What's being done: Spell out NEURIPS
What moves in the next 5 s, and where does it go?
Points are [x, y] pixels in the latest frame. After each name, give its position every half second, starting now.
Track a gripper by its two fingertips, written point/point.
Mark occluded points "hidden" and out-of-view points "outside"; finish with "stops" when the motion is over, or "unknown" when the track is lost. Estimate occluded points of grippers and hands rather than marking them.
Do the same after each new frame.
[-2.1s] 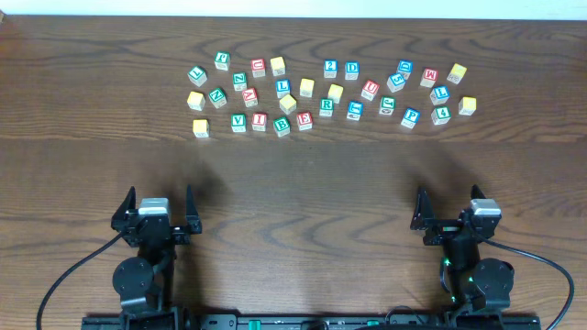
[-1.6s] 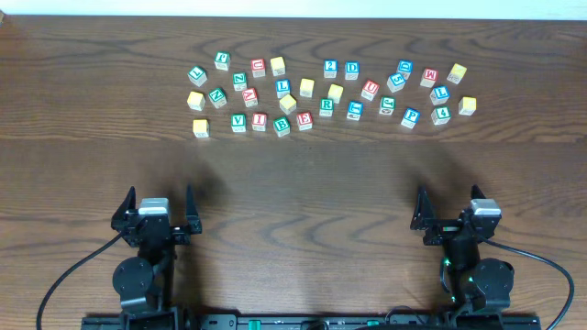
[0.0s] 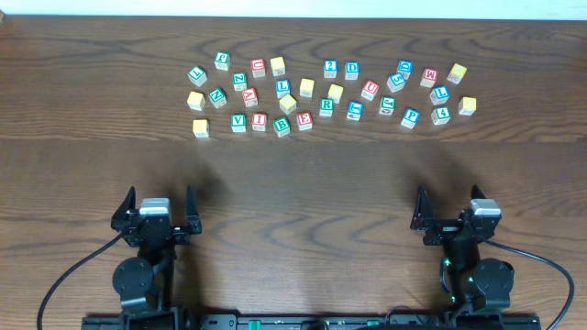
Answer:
robot's left gripper: [136, 189]/[187, 187] [136, 189]/[187, 187] [139, 191]/[189, 189] [124, 162]/[177, 160] [122, 112]/[175, 112] [170, 87]/[216, 89] [186, 80]/[227, 89] [196, 72]/[228, 89] [202, 82]/[228, 96] [208, 92]/[226, 101] [211, 94]/[223, 98]
robot's right gripper: [422, 187]/[470, 186] [420, 186]/[469, 184] [420, 184]/[469, 181] [419, 149]/[470, 144] [405, 100]/[452, 96] [389, 92]/[431, 89] [390, 94]/[432, 91] [389, 100]/[431, 97] stops

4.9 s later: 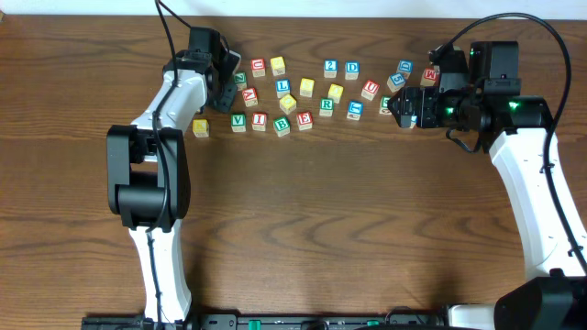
green N letter block: hidden hidden [222, 91] [222, 91] [222, 91] [222, 91] [220, 87] [222, 91] [243, 127] [262, 156] [271, 159]
robot's left gripper: [211, 93]/[224, 99] [212, 96]/[223, 98] [202, 75]/[226, 71] [202, 77]/[221, 70] [208, 85]/[225, 78] [211, 86]/[223, 81] [212, 85]/[221, 82] [200, 64]/[211, 61] [225, 103]/[238, 103] [259, 148]/[270, 148] [275, 157]/[286, 157]

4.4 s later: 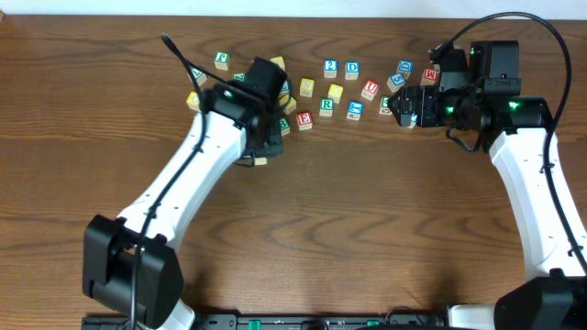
green N letter block: [260, 156] [269, 159] [279, 161] [285, 162] [287, 163] [288, 163] [286, 161] stops
robot's left gripper: [252, 147]/[264, 146] [275, 153]/[286, 153] [277, 156]/[288, 156] [279, 153]/[289, 153] [280, 152]/[291, 152] [280, 156]/[291, 155] [279, 152]/[289, 152] [275, 154]/[290, 154] [269, 154]/[295, 156] [250, 100]/[284, 100] [209, 112]/[252, 109]

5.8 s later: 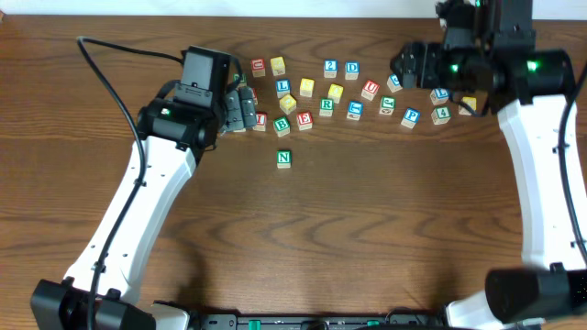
robot's left gripper: [193, 109]/[242, 103] [190, 104]/[239, 98] [196, 110]/[243, 104] [207, 114]/[253, 110] [207, 114]/[253, 110] [209, 106]/[255, 102] [220, 92]/[265, 94] [213, 85]/[258, 84] [179, 95]/[222, 87] stops
robot's right gripper: [391, 63]/[430, 65] [359, 51]/[396, 53] [328, 67]/[364, 66] [324, 69]/[361, 68] [324, 71]/[362, 69] [323, 70]/[363, 68] [323, 70]/[363, 68] [314, 75]/[347, 73] [292, 113]/[313, 109] [294, 116]/[312, 112] [295, 122]/[311, 117]

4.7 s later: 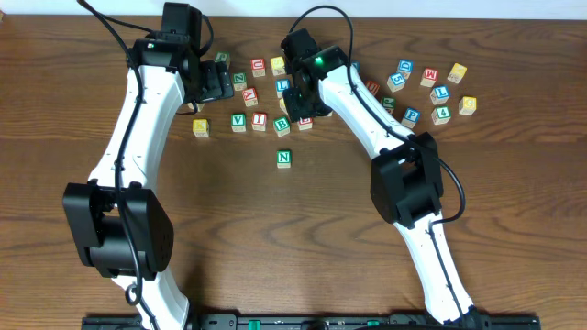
red E letter block: [305, 120] [306, 121] [310, 124] [315, 131] [308, 149] [305, 156] stops
robot's left gripper: [178, 97]/[221, 89] [178, 97]/[221, 89] [178, 96]/[221, 88] [178, 96]/[221, 88] [178, 96]/[221, 88] [178, 96]/[221, 88] [178, 96]/[221, 88] [178, 96]/[220, 88] [178, 96]/[221, 88] [178, 96]/[220, 88] [177, 63]/[222, 57]
robot's right gripper: [293, 115]/[311, 111] [298, 121]/[310, 118] [304, 126]/[312, 124] [312, 130]/[321, 128] [299, 151]/[308, 150] [298, 155]/[307, 153] [296, 159]/[310, 157] [296, 160]/[311, 159] [294, 162]/[311, 159] [296, 134]/[319, 132] [324, 103]/[351, 104]

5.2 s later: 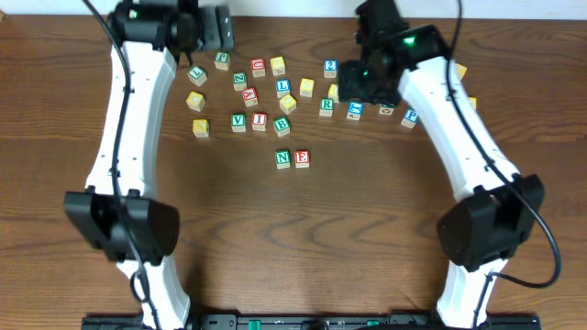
robot's left gripper: [180, 28]/[227, 25] [219, 19]/[259, 31] [240, 38]/[266, 63] [246, 48]/[265, 75] [243, 46]/[260, 71] [250, 58]/[260, 73] [251, 67]/[259, 73] [250, 69]/[259, 72] [243, 32]/[253, 35] [282, 71]/[294, 75] [319, 116]/[331, 119]
robot's right gripper: [342, 91]/[371, 93] [350, 101]/[380, 103] [354, 106]/[385, 108] [356, 108]/[387, 109] [357, 109]/[389, 111] [356, 108]/[389, 109] [355, 106]/[389, 108] [354, 106]/[389, 107] [352, 100]/[387, 102] [382, 80]/[417, 87] [416, 75]/[450, 87]

